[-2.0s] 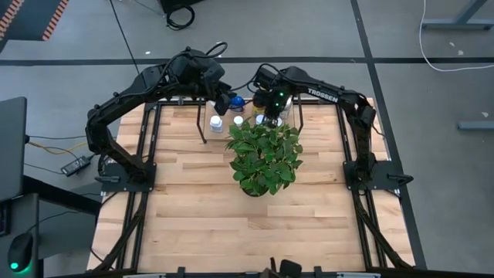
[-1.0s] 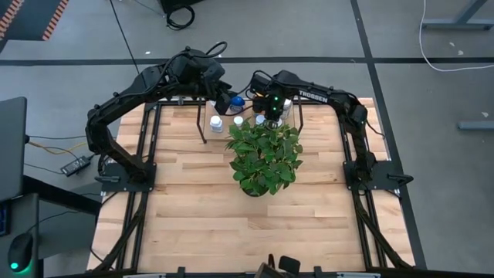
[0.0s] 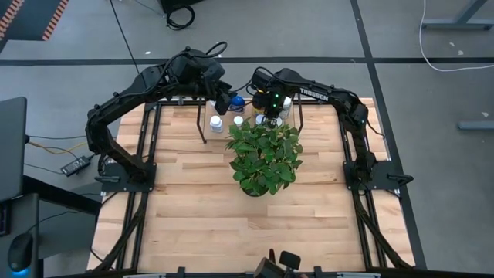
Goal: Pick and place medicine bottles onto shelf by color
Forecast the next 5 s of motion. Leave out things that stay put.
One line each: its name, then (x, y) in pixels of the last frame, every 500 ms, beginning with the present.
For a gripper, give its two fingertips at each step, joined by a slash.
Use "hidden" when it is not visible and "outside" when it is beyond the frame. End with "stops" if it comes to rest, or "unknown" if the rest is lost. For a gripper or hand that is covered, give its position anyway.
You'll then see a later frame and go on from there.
robot's left gripper: (231, 87)/(237, 94) (231, 87)/(237, 94) (231, 87)/(237, 94) (231, 87)/(237, 94) (231, 87)/(237, 94) (226, 89)/(230, 95) (207, 90)/(207, 90) (191, 103)/(192, 103) (193, 119)/(193, 119) (195, 124)/(195, 124) (190, 135)/(190, 135)
robot's right gripper: (269, 118)/(269, 118) (269, 117)/(269, 117) (270, 121)/(270, 121) (272, 122)/(272, 122) (269, 113)/(269, 113) (275, 104)/(275, 103) (280, 97)/(280, 97) (299, 112)/(299, 112) (304, 134)/(304, 134) (301, 138)/(301, 138) (299, 143)/(299, 143)

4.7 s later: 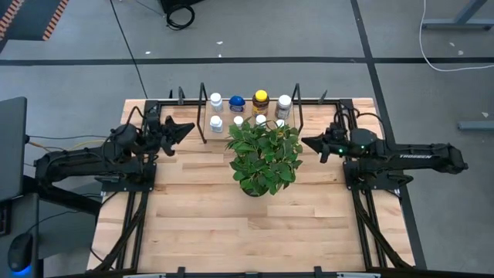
robot's left gripper: (195, 125)/(195, 125) (190, 138)/(190, 138) (191, 151)/(191, 151) stops
robot's right gripper: (301, 138)/(301, 138) (299, 147)/(299, 147) (299, 154)/(300, 154) (303, 157)/(303, 157) (303, 153)/(303, 153) (310, 141)/(310, 141) (349, 122)/(349, 122) (354, 121)/(354, 121) stops

